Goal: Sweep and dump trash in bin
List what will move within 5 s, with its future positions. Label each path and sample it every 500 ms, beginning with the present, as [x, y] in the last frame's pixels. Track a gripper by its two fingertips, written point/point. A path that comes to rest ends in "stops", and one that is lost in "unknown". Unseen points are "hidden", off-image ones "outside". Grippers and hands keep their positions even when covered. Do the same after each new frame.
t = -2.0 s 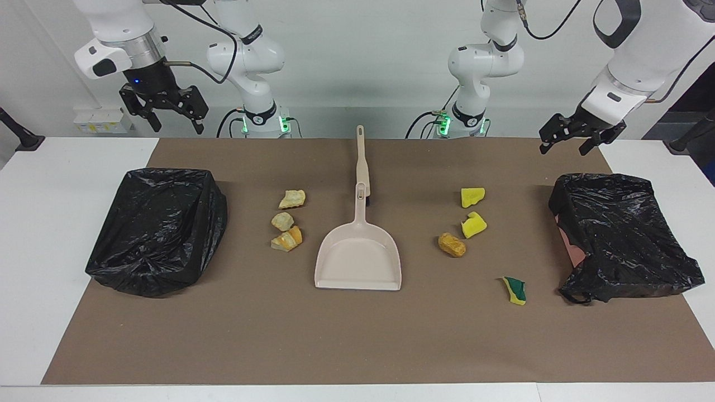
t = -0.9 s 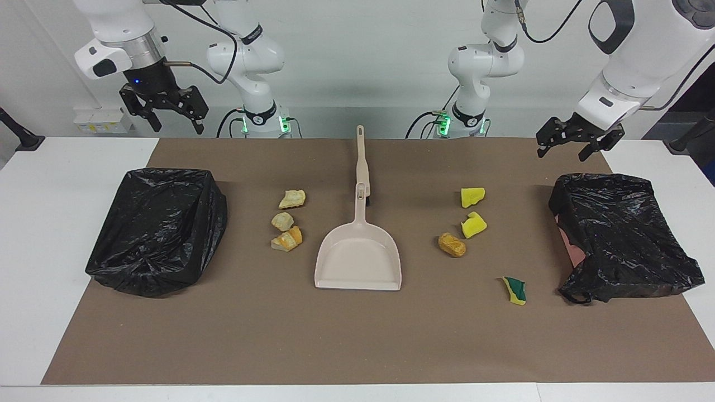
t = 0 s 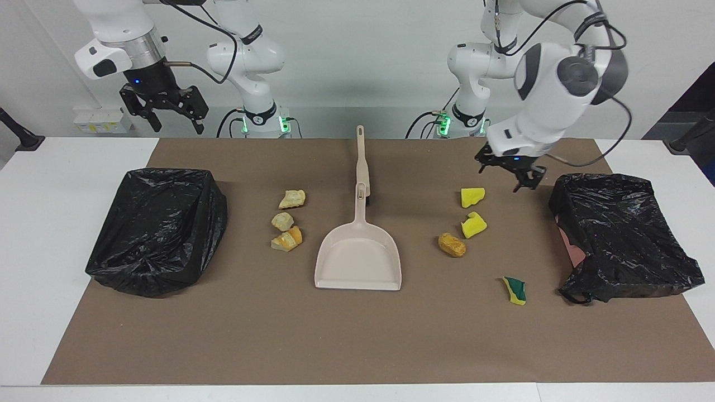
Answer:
beige hand brush: [363, 170] [363, 170] [363, 170] [363, 170] [363, 170] [362, 171] [397, 179] [451, 187] [481, 179] [483, 179] [476, 196]
robot's left gripper: [483, 172]/[515, 189] [419, 166]/[447, 181] [371, 156]/[397, 165] [352, 148]/[378, 153] [350, 148]/[373, 151] [358, 151]/[365, 152] [386, 154]/[393, 153] [433, 162]/[440, 160] [458, 156]/[465, 152] [461, 158]/[468, 154] [455, 175]/[462, 173]
robot's right gripper: [160, 130]/[199, 132] [160, 130]/[199, 132] [160, 129]/[199, 132] [161, 129]/[200, 131] [161, 128]/[201, 130] [161, 128]/[201, 130] [161, 128]/[200, 130] [169, 127]/[208, 128] [245, 166]/[283, 165] [318, 196]/[351, 197] [342, 200]/[372, 200]

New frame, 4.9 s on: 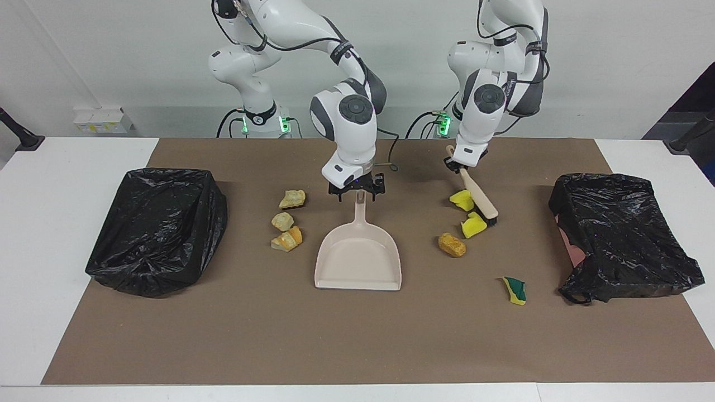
beige dustpan: [359, 250] [359, 250] [362, 248] [381, 250] [374, 236] [379, 225] [383, 213] [377, 216] stops
beige hand brush: [477, 193] [468, 216] [481, 223] [514, 242] [549, 265] [535, 273] [511, 257] [469, 241] [426, 220] [398, 207] [438, 215]
yellow sponge piece: [461, 200] [449, 216] [459, 225] [459, 226] [459, 226] [459, 226] [459, 226] [457, 225] [423, 206] [397, 194] [403, 202]
yellow sponge piece: [474, 224] [452, 239] [452, 242] [452, 242] [452, 242] [452, 242] [452, 242] [442, 228] [404, 212] [373, 202] [373, 204]
green and yellow sponge piece: [515, 290] [515, 290] [515, 290] [515, 290] [515, 290] [515, 290] [492, 273] [450, 252] [402, 232] [371, 224] [415, 240]
brown bread roll: [451, 245] [440, 250] [436, 253] [436, 254] [436, 254] [436, 254] [436, 254] [430, 254] [405, 251] stops
robot's left gripper: [456, 173]/[463, 170] [452, 190]/[459, 189] [472, 193]/[481, 194] [506, 207]/[515, 209] [547, 232]/[557, 235] [536, 242]/[546, 244] [517, 224]/[525, 227] [479, 211]/[487, 215] [422, 191]/[429, 195] [413, 182]/[419, 186] [448, 189]/[456, 193]
robot's right gripper: [341, 200]/[372, 199] [342, 200]/[369, 200] [355, 200]/[365, 199] [344, 207]/[352, 202] [319, 216]/[324, 208] [327, 212]/[329, 204] [331, 198]/[334, 190] [327, 198]/[330, 190] stops

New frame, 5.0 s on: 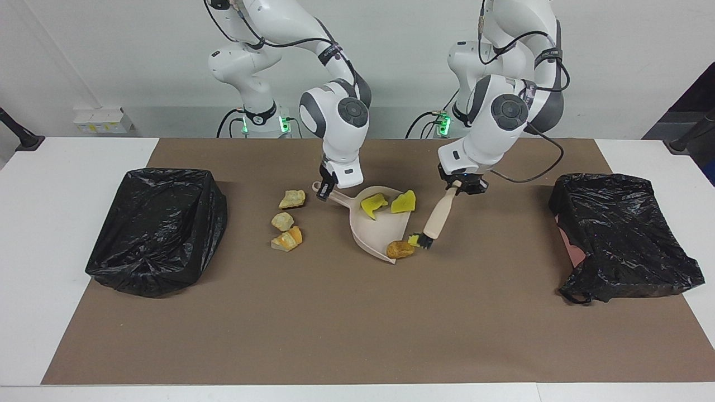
beige dustpan: [375, 219] [375, 219] [375, 219] [375, 219] [375, 219] [373, 220] [347, 223] [282, 212] [192, 201] [136, 197] [116, 199]
beige hand brush: [439, 216] [457, 248] [417, 233] [393, 207] [405, 201] [440, 207] [457, 207] [425, 188] [406, 175] [398, 172] [395, 170]
yellow sponge piece: [403, 202] [403, 202] [403, 202] [400, 199] [401, 201] [396, 201] [375, 202] [317, 190] [232, 180] [175, 177] [153, 179]
yellow sponge piece: [373, 204] [373, 204] [373, 204] [373, 203] [374, 203] [371, 205] [347, 206] [286, 194] [200, 182] [141, 178] [120, 182]
green and yellow sponge piece: [417, 240] [437, 272] [407, 262] [383, 248] [383, 248] [380, 250] [349, 254] [276, 245] [180, 232] [129, 225] [124, 227]
brown bread roll: [401, 249] [401, 249] [392, 244] [365, 226] [370, 229] [365, 230] [337, 232] [269, 221] [180, 209] [125, 204] [129, 208]
robot's left gripper: [449, 190]/[457, 194] [468, 221]/[476, 225] [432, 210]/[439, 215] [408, 178]/[414, 183] [418, 172]/[425, 177] [450, 180]/[458, 185] [456, 179]/[465, 180] [416, 158]/[424, 158] [396, 151]/[403, 150] [388, 152]/[402, 152] [392, 161]/[418, 159]
robot's right gripper: [323, 200]/[327, 193] [323, 200]/[327, 193] [323, 201]/[327, 193] [323, 201]/[327, 193] [323, 200]/[327, 193] [322, 201]/[326, 193] [295, 204]/[301, 196] [222, 184]/[230, 176] [124, 169]/[134, 161] [51, 163]/[61, 155] [29, 178]/[36, 169]

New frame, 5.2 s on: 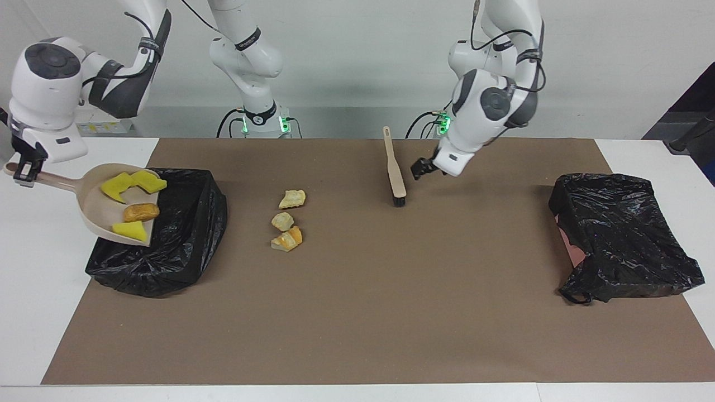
beige dustpan: [112, 201] [115, 197] [103, 199] [100, 183] [96, 177] [107, 171] [132, 162] [197, 181] [259, 209] [313, 235] [365, 265]
yellow sponge piece: [149, 181] [147, 174] [149, 185] [150, 192] [147, 197] stops
yellow sponge piece: [117, 186] [128, 186] [126, 193] [128, 181] [136, 184] hidden hidden [163, 202] stops
green and yellow sponge piece: [130, 230] [155, 222] [157, 225] [160, 220] [153, 222] stops
brown bread roll: [141, 212] [176, 197] [183, 190] stops
robot's left gripper: [417, 179]/[443, 174] [464, 205]/[493, 205] [526, 211]/[561, 213] [542, 183]/[579, 185] [545, 160]/[582, 160] stops
robot's right gripper: [26, 185]/[31, 175] [31, 195]/[30, 184] [20, 196]/[18, 185] [14, 170]/[13, 158] [11, 158]/[11, 146] [28, 151]/[28, 140] [50, 124]/[55, 115] [116, 139]/[125, 133] [208, 162]/[219, 158] [289, 179]/[301, 176] [349, 205]/[361, 204]

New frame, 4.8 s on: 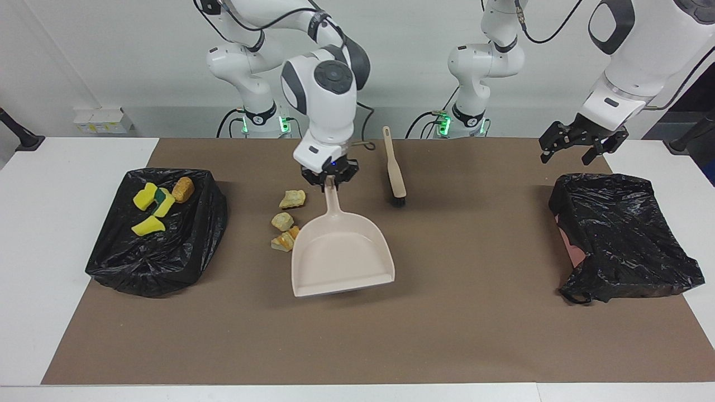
beige dustpan: [341, 248] [390, 280] [413, 285] stops
beige hand brush: [394, 170] [394, 170] [394, 170] [394, 170] [394, 170] [394, 170] [394, 170] [394, 170] [389, 170] [369, 170] [334, 176]
robot's left gripper: [546, 160]/[584, 161] [545, 160]/[583, 161] [544, 160]/[582, 162] [544, 160]/[582, 162] [547, 160]/[585, 162] [496, 177]/[533, 183] [447, 204]/[482, 210] [412, 230]/[444, 232] [394, 241]/[425, 241] [391, 241]/[417, 239] [400, 241]/[410, 240]
robot's right gripper: [323, 190]/[335, 189] [378, 227]/[389, 226] [397, 229]/[407, 228] [392, 224]/[415, 222] [385, 188]/[416, 185] [379, 151]/[406, 147] [373, 152]/[399, 147] [379, 147]/[395, 144] [382, 150]/[389, 148] [374, 150]/[381, 149] [330, 142]/[338, 141]

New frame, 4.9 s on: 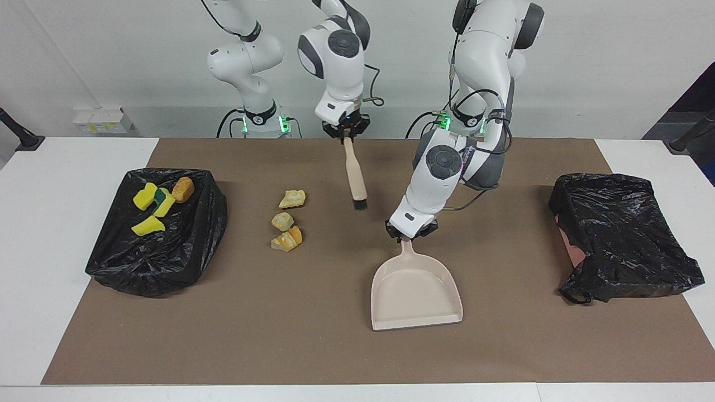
beige dustpan: [416, 287] [423, 283] [427, 274] [430, 258] [417, 235] [404, 223] [399, 221] [397, 221] [396, 210] [392, 202] [383, 200]
beige hand brush: [354, 171] [281, 191] [257, 205] [277, 212] [314, 210] [345, 205] [361, 195] [332, 181] [296, 177] [278, 176] [301, 179]
pale ridged bread piece: [293, 199] [293, 199] [293, 199] [295, 197] [304, 191] [297, 190] [295, 194] [293, 193] [293, 193] [297, 193] [316, 193]
pale bread chunk: [283, 221] [283, 221] [283, 221] [294, 222] [327, 218] [358, 212] [380, 222] [383, 227] [383, 217] [380, 210] [371, 207]
orange-crusted bread piece: [287, 239] [287, 239] [287, 239] [301, 238] [337, 234] [363, 229] [386, 214] [393, 211] [393, 201] [389, 193] [380, 190]
robot's left gripper: [399, 241]/[409, 240] [412, 237]/[423, 238] [448, 228]/[458, 234] [469, 229]/[475, 238] [463, 218]/[467, 227] [443, 209]/[445, 218] [438, 208]/[440, 217] [436, 208]/[438, 217] [447, 203]/[449, 212] [426, 185]/[428, 193] [419, 180]/[422, 189]
robot's right gripper: [344, 143]/[352, 142] [278, 153]/[286, 153] [246, 173]/[255, 173] [272, 179]/[280, 179] [308, 181]/[316, 180] [341, 176]/[348, 175] [362, 166]/[370, 165] [327, 146]/[335, 146] [288, 142]/[296, 144] [272, 145]/[279, 146] [297, 150]/[304, 150]

